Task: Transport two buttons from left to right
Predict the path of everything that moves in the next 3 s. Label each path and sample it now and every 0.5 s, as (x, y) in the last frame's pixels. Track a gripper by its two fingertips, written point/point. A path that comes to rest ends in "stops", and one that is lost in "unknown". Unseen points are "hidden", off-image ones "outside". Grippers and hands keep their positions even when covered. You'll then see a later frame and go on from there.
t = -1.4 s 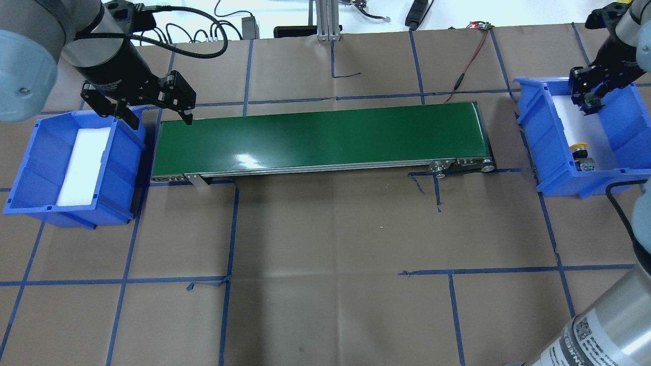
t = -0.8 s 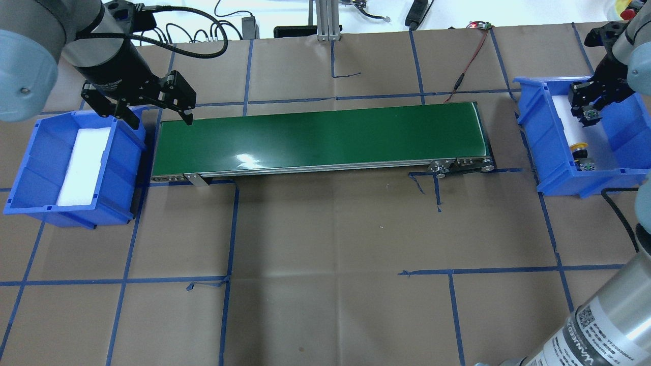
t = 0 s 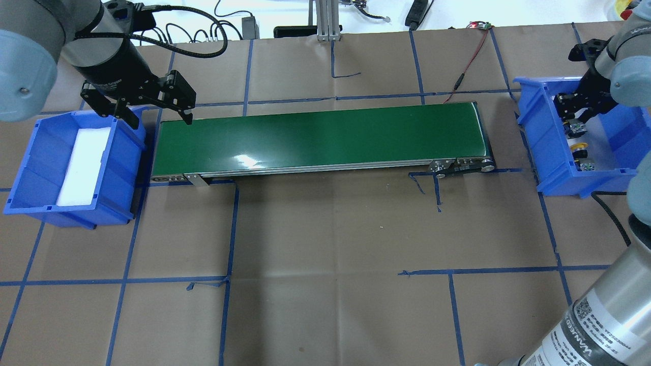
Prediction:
robot's right gripper: (563, 120)/(583, 119) (559, 109)/(596, 106) (582, 86)/(626, 84) (528, 63)/(577, 59) (438, 80)/(489, 81) (425, 108)/(479, 112) (429, 126)/(483, 130)

